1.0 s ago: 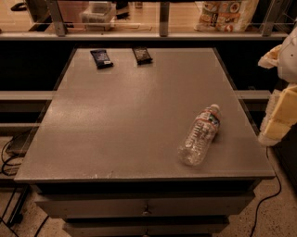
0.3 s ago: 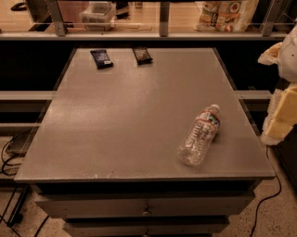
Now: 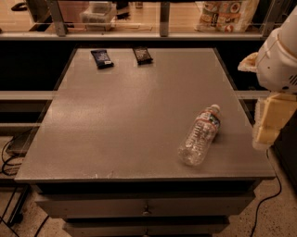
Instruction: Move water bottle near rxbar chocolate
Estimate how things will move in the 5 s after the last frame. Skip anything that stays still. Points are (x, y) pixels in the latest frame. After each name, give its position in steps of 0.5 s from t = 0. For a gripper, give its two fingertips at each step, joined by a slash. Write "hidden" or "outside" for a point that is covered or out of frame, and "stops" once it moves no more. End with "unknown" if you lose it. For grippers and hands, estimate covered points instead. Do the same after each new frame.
clear plastic water bottle: (200, 136) (200, 136) (200, 140) (199, 143) (198, 137) (199, 117) (196, 87) (192, 62) (193, 50) (181, 44) (172, 36)
robot gripper: (239, 68)/(258, 147) (213, 86)/(245, 158) (201, 105)/(233, 165) (197, 120)/(222, 163) (199, 131)/(208, 150) (199, 113)/(206, 130) (196, 84)/(201, 101) (193, 62)/(197, 78) (194, 50)/(197, 67) (183, 45)/(185, 60) (174, 39)/(175, 51)

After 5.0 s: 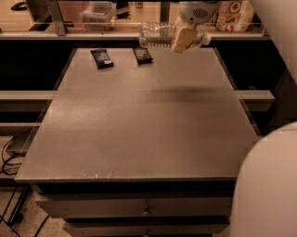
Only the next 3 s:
clear plastic water bottle: (172, 36) (171, 34) (168, 38) (166, 45) (166, 52) (167, 53) (167, 49)
robot gripper: (174, 39)/(175, 51) (172, 37)/(173, 48) (169, 41)/(170, 52) (167, 48)/(168, 58) (167, 54)/(168, 64) (168, 54)/(168, 67) (168, 48)/(168, 69)

